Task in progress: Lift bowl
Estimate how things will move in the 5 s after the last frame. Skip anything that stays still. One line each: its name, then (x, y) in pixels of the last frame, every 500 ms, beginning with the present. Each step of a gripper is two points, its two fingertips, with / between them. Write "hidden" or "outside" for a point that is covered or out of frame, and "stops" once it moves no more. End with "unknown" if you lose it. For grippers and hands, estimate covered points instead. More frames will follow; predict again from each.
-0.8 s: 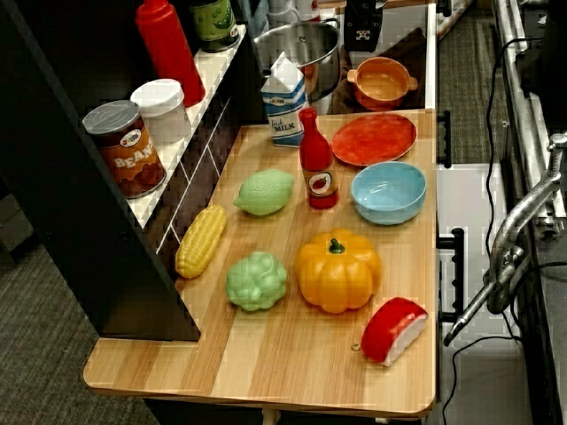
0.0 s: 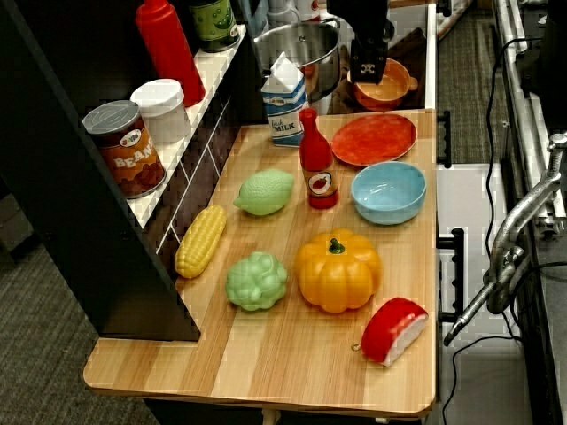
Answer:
light blue bowl: (388, 192) (388, 192) (388, 192) (388, 192) (388, 192) (388, 192) (388, 192) (387, 193) (381, 200) (374, 198) (362, 156)
black robot gripper: (366, 83)/(372, 66) (367, 117)/(374, 97) (369, 151)/(375, 128) (373, 165)/(379, 142) (380, 167)/(386, 144) (382, 173)/(388, 150) (381, 183)/(387, 159) (380, 191)/(387, 169) (379, 195)/(384, 182) (374, 189)/(377, 180) (362, 147)/(365, 139)

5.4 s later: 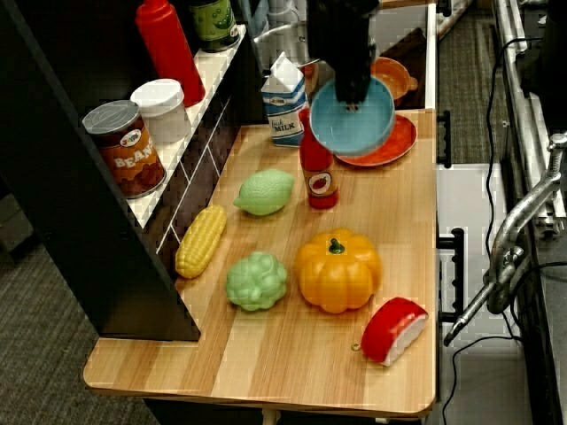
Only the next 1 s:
light blue bowl: (353, 116) (327, 73) (312, 48)
black robot gripper: (352, 108)/(354, 100) (325, 65)/(328, 57) (309, 39)/(312, 32)

